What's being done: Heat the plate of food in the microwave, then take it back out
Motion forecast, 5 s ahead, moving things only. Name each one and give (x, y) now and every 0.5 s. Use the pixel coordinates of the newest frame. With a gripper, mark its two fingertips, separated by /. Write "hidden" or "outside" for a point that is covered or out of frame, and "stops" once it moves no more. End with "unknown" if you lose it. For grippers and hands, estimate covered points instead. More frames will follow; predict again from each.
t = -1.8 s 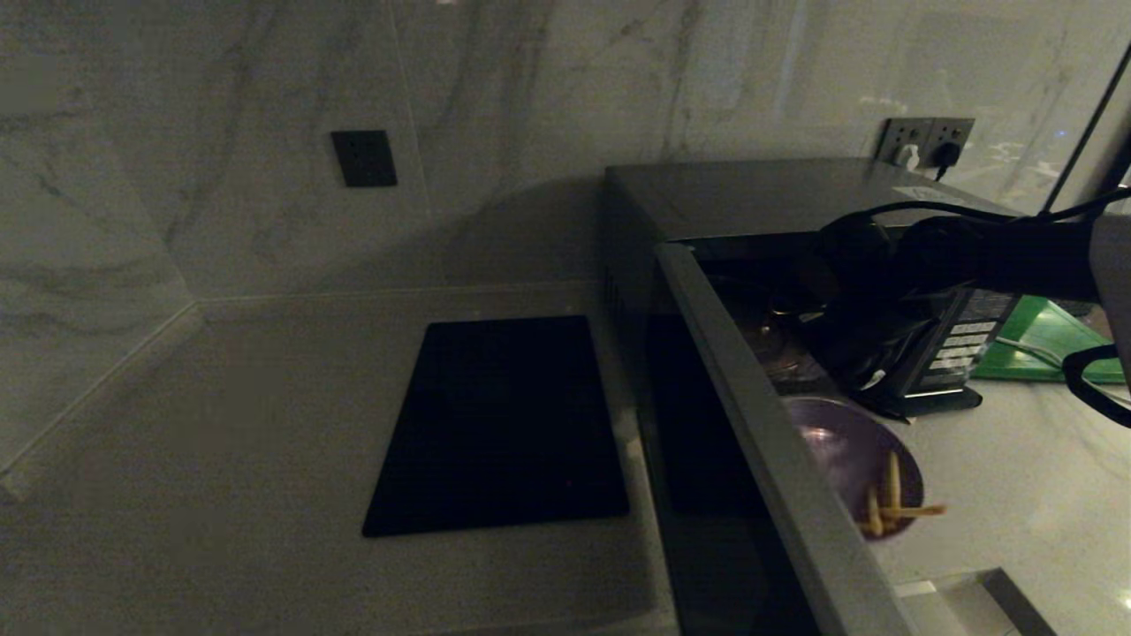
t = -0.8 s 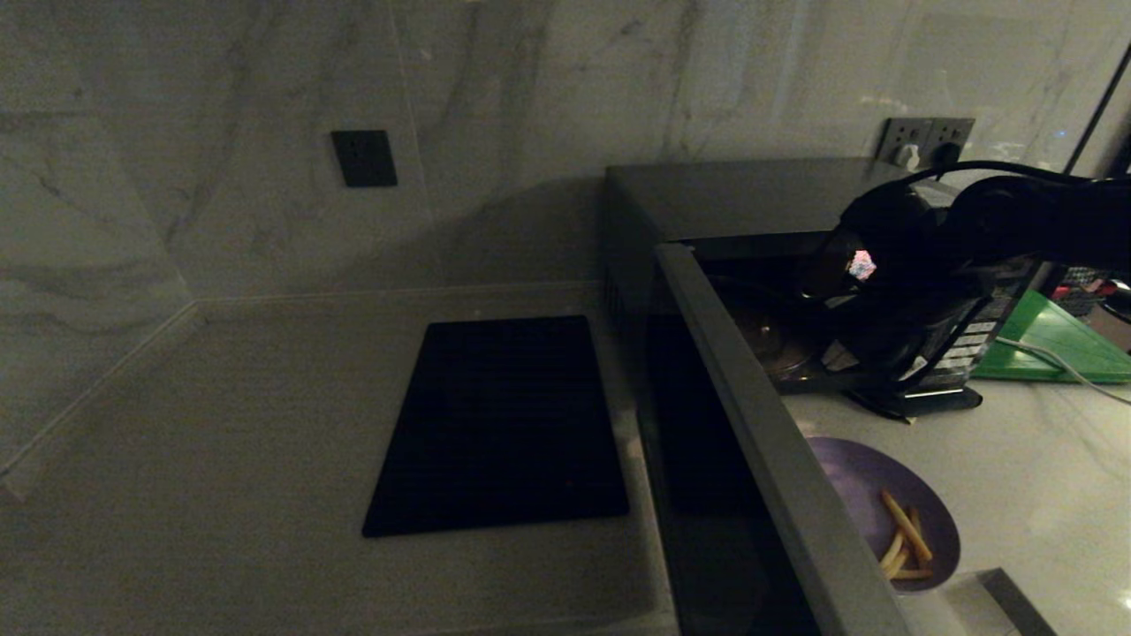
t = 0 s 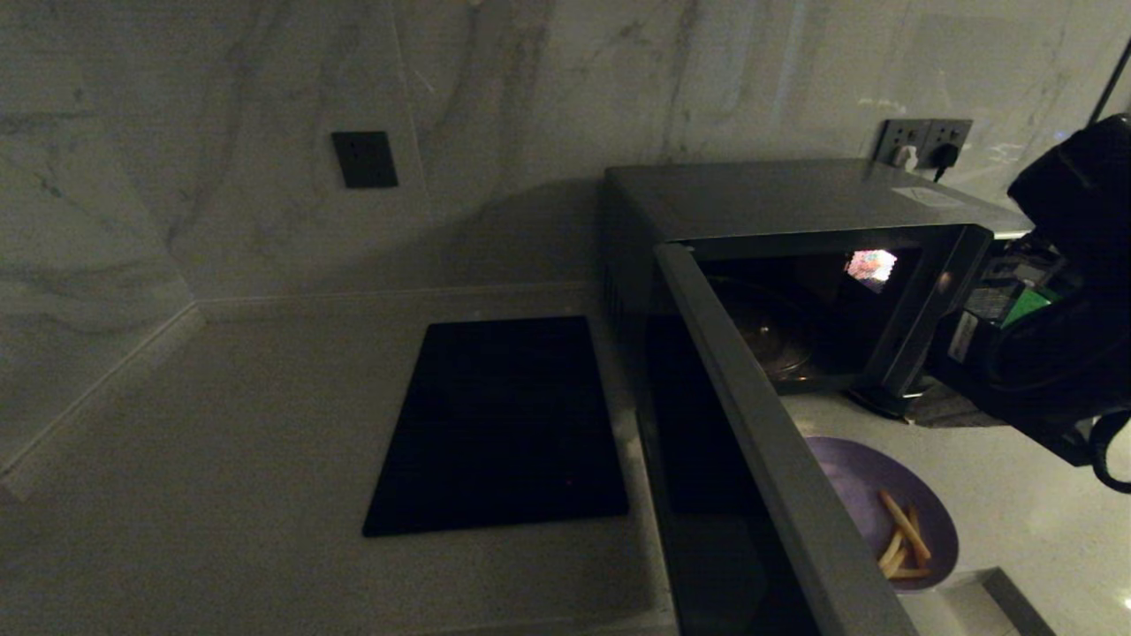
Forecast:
purple plate with fries: (862, 514) (862, 514) (862, 514) (862, 514) (862, 514) (862, 514) (862, 514) (862, 514) (856, 516) (838, 503) (847, 504)
robot's right gripper: (923, 418)/(926, 420) (1027, 512)/(1030, 513) (998, 525)/(1064, 556) (1001, 516)/(1103, 540) (958, 512)/(1055, 533) (914, 499)/(1004, 517) (881, 493)/(959, 505) (871, 497)/(945, 503) (891, 501)/(930, 504) (914, 508)/(916, 509) (930, 503)/(932, 503)

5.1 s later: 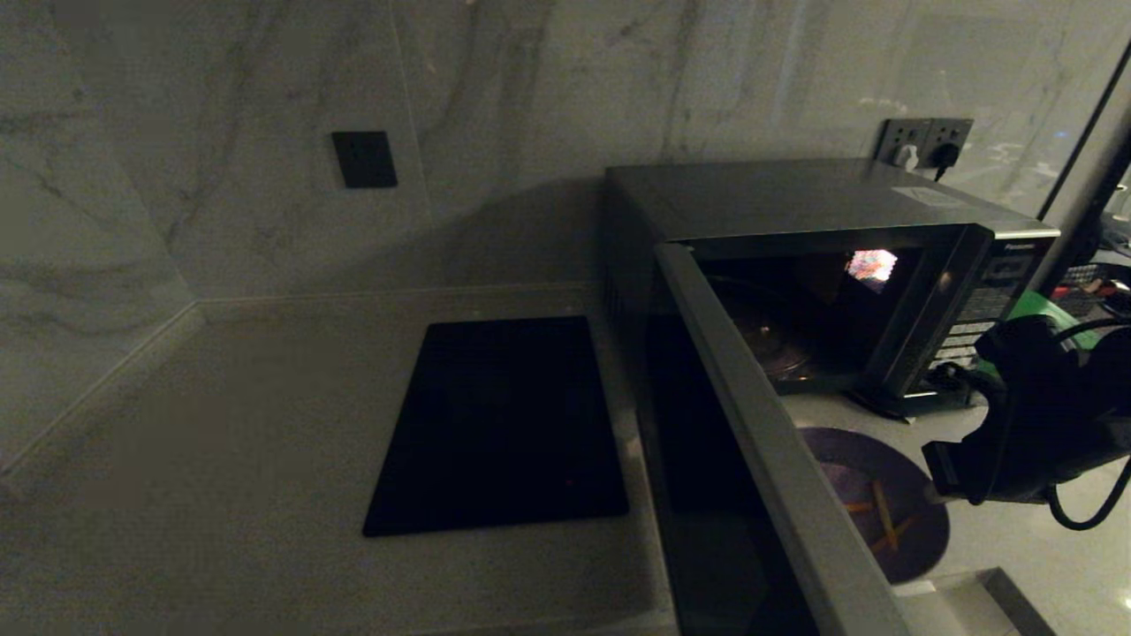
purple plate with fries: (852, 505) (866, 519) (871, 505) (879, 495) (921, 477) (1000, 490) (1078, 502) (1129, 522) (1129, 534) stops
robot's right gripper: (937, 503)/(939, 503) (954, 513)/(956, 513) (963, 505)/(965, 506) (973, 500)/(976, 501) (1028, 497)/(1031, 498) outside outside outside outside outside outside

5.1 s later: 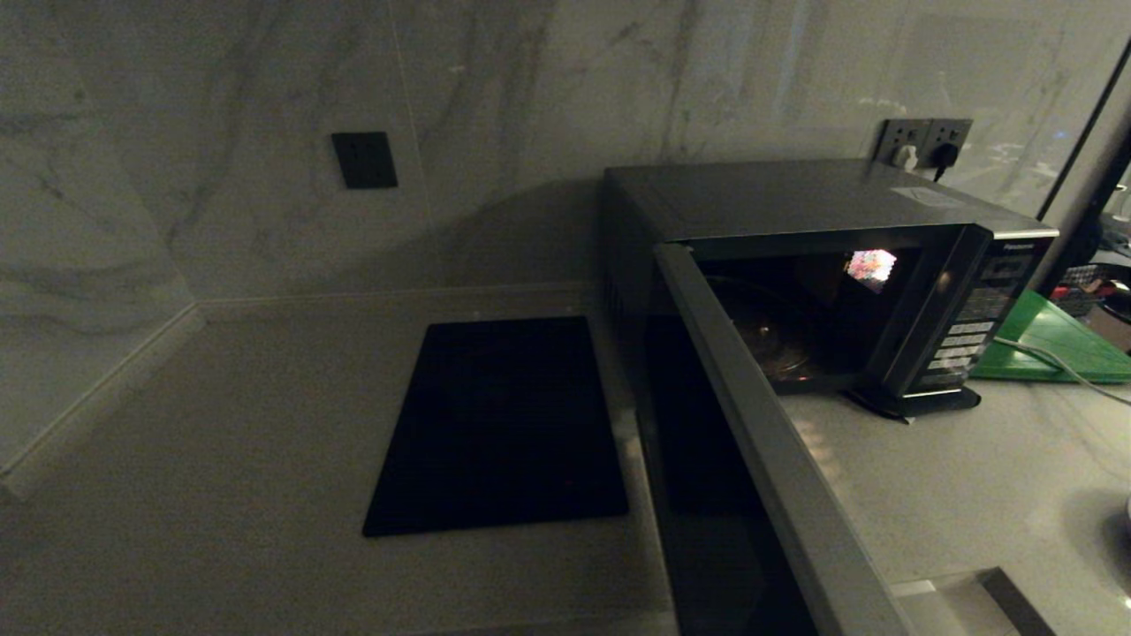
black glass microwave door: (751, 491) (751, 491) (751, 491) (751, 491) (751, 491) (751, 491) (751, 491) (771, 493) (820, 489) (864, 460) (871, 420)
robot's right gripper: outside outside outside outside (1048, 268)/(1051, 269) (883, 236)/(886, 238) (773, 426)/(776, 426) (758, 516)/(761, 516) (806, 488)/(810, 488) (880, 422)/(884, 423) (964, 376)/(968, 377)

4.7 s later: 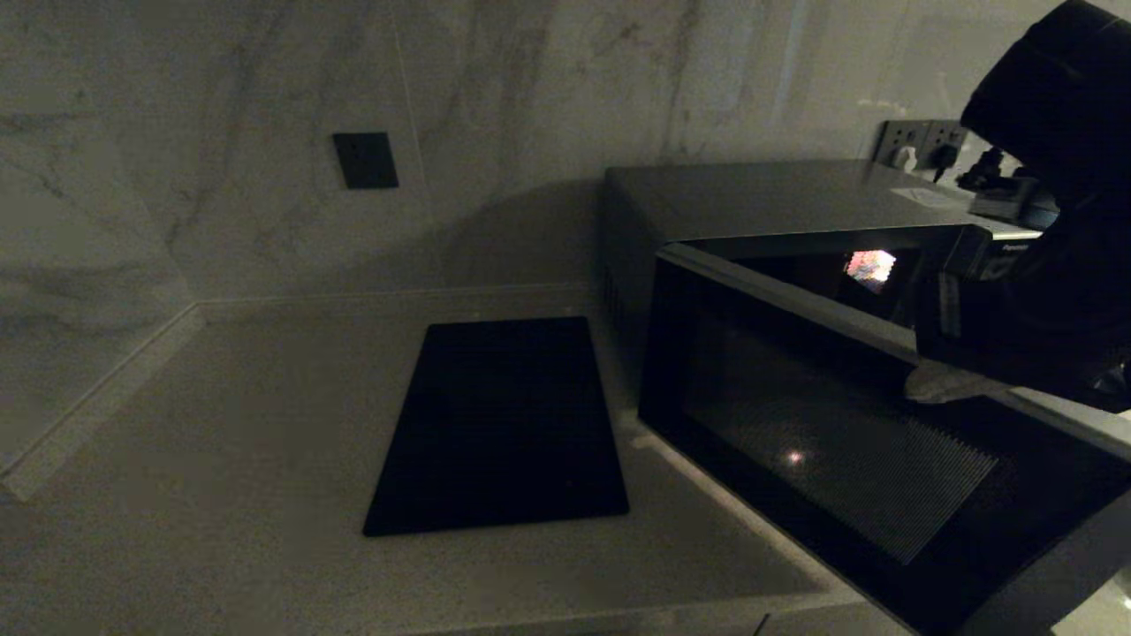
black glass microwave door: (878, 442) (864, 400) (850, 359) (828, 338) (817, 330) stops
robot's right gripper: (923, 397)/(926, 398) (978, 354)/(982, 355) (962, 314)/(965, 316) (921, 282)/(923, 283) (901, 265)/(903, 266) (891, 266)/(892, 267) (879, 277)/(881, 278) outside outside stops

